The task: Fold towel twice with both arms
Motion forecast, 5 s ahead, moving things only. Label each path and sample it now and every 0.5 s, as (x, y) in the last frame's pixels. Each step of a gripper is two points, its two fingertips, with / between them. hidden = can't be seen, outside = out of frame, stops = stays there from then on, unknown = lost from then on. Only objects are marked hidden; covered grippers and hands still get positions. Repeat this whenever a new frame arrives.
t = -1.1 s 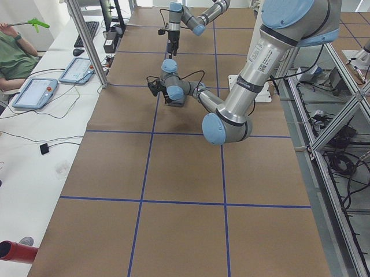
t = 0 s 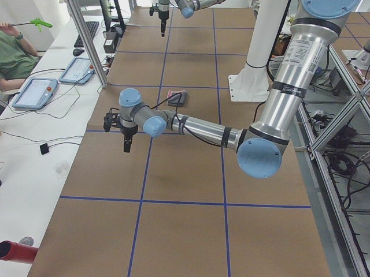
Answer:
robot's left gripper: (127, 151)/(130, 136) (125, 174)/(133, 157) (134, 180)/(142, 162) (145, 200)/(152, 181) (150, 196)/(156, 177) (156, 192)/(161, 173) (160, 194)/(166, 174) (162, 195)/(167, 176) (161, 195)/(167, 176) (162, 197)/(168, 178) (164, 200)/(169, 180)
robot's right gripper: (164, 37)/(165, 31) (167, 16)/(166, 10) (171, 5)/(171, 1) (178, 8)/(178, 3) (181, 6)/(180, 2) (184, 4)/outside (185, 4)/(184, 0) stops

